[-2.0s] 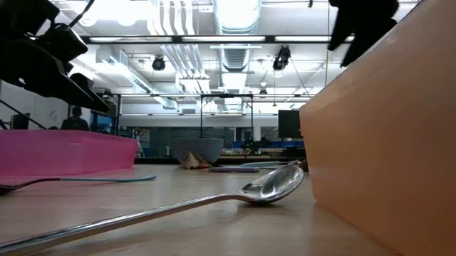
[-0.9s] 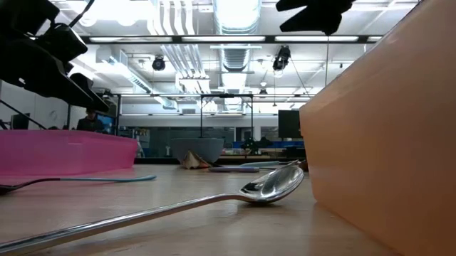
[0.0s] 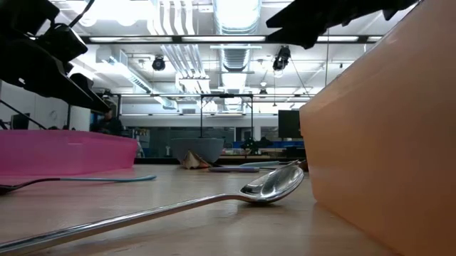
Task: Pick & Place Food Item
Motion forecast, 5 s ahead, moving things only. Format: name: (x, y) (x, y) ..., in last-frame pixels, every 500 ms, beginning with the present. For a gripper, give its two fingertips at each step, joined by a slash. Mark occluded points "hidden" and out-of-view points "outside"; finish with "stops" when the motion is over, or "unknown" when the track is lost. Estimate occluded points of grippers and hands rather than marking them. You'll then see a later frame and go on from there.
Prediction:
robot's left gripper: (108, 109)/(91, 103) (108, 109)/(91, 103) (108, 109)/(91, 103) (102, 109)/(73, 100) (102, 109)/(73, 100) (113, 102)/(96, 83) (128, 84)/(136, 48) (154, 97)/(179, 75) (167, 129)/(197, 116) (184, 154)/(213, 144) (181, 165)/(210, 156)
robot's right gripper: (265, 26)/(266, 40) (263, 31)/(266, 46) stops

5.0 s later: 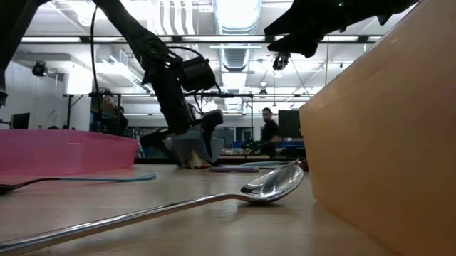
orange snack packet: (196, 161) (196, 161) (194, 162) (188, 153) (210, 122) (243, 110) (272, 123) (294, 147) (295, 154) (296, 160) (296, 163)
robot's left gripper: (181, 165)/(210, 156) (184, 167)/(205, 161) (178, 171)/(192, 168) (172, 160)/(186, 158) (193, 118)/(207, 114) (226, 108)/(236, 100) (264, 128)/(275, 125) (291, 154)/(302, 152) (292, 157)/(303, 155) (293, 157)/(307, 154) (290, 140)/(312, 131)

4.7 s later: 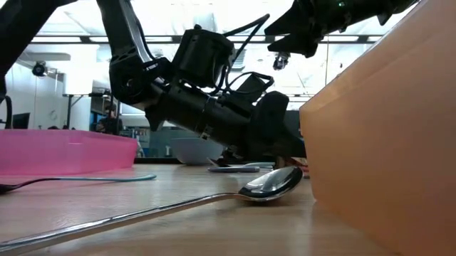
robot's left gripper: (292, 158)/(310, 153) (285, 125)/(306, 116) (251, 117)/(270, 109) (186, 81)/(198, 70) (141, 81)/(147, 67) (130, 81)/(135, 67) (129, 88)/(134, 75) (129, 89)/(134, 77) (125, 105)/(130, 98) (124, 107)/(129, 101) (124, 108)/(129, 102)

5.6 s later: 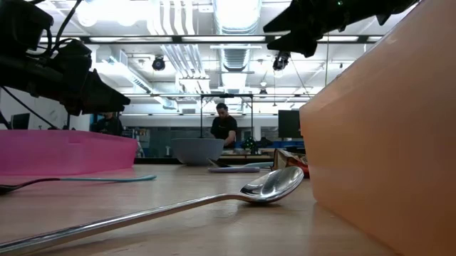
robot's right gripper: (262, 31)/(266, 47) (262, 34)/(268, 51) (298, 56)/(295, 61) (316, 90)/(311, 82) (327, 101)/(320, 97) (336, 132)/(320, 122) (364, 157)/(338, 143) (357, 171)/(333, 157) (353, 170)/(333, 159) (343, 166)/(334, 161) (336, 162)/(336, 162)

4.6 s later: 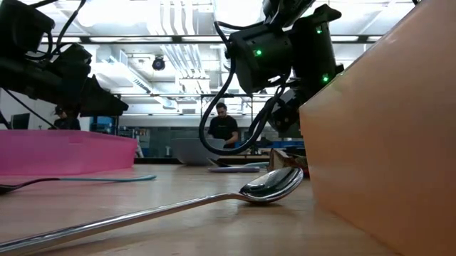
orange snack packet: (294, 163) (291, 162) (286, 143) (268, 104) (254, 67) (291, 43) (356, 22) (395, 10) hidden hidden hidden
robot's right gripper: (341, 165)/(335, 161) (336, 162)/(336, 162) (320, 138)/(320, 138) (301, 98)/(301, 98) (278, 61)/(278, 61) (305, 26)/(305, 26) outside outside outside outside (435, 5)/(436, 4)

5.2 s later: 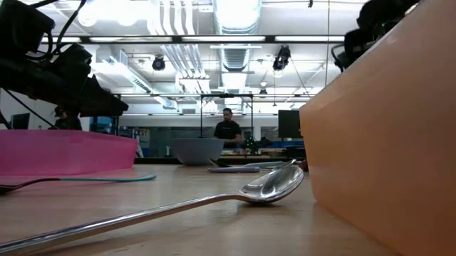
robot's right gripper: (432, 23)/(433, 22) (444, 43)/(445, 42) outside (451, 58)/(452, 58) (435, 66)/(454, 61) (429, 67)/outside (421, 54)/(448, 51) (400, 30)/(423, 31) (362, 32)/(372, 43) (323, 32)/(326, 44) (303, 59)/(302, 65)

